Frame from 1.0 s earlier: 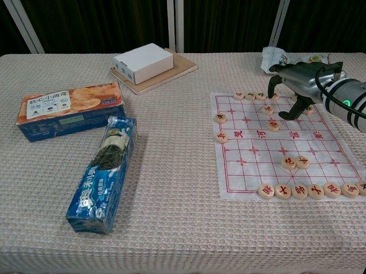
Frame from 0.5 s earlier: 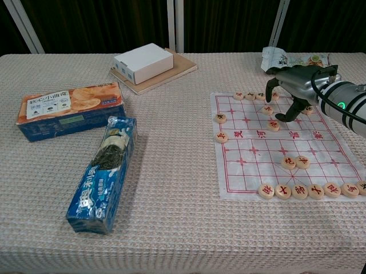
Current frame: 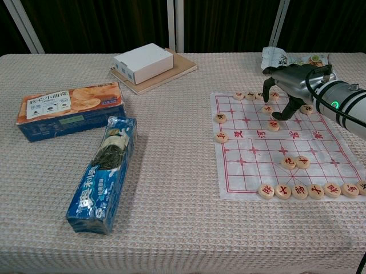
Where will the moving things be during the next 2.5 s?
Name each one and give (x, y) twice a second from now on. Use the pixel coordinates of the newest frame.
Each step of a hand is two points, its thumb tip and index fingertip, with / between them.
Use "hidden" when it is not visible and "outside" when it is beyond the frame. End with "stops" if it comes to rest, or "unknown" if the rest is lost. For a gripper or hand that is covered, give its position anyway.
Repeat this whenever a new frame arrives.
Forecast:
round wooden chess piece with red character: (267, 110) (268, 110) (269, 104) (269, 102) (266, 103) (265, 103)
robot hand: (273, 115)/(266, 102) (268, 116)/(264, 106) (268, 109)/(265, 99) (267, 107)/(264, 97) (266, 106)/(261, 93) (299, 102)/(291, 72)

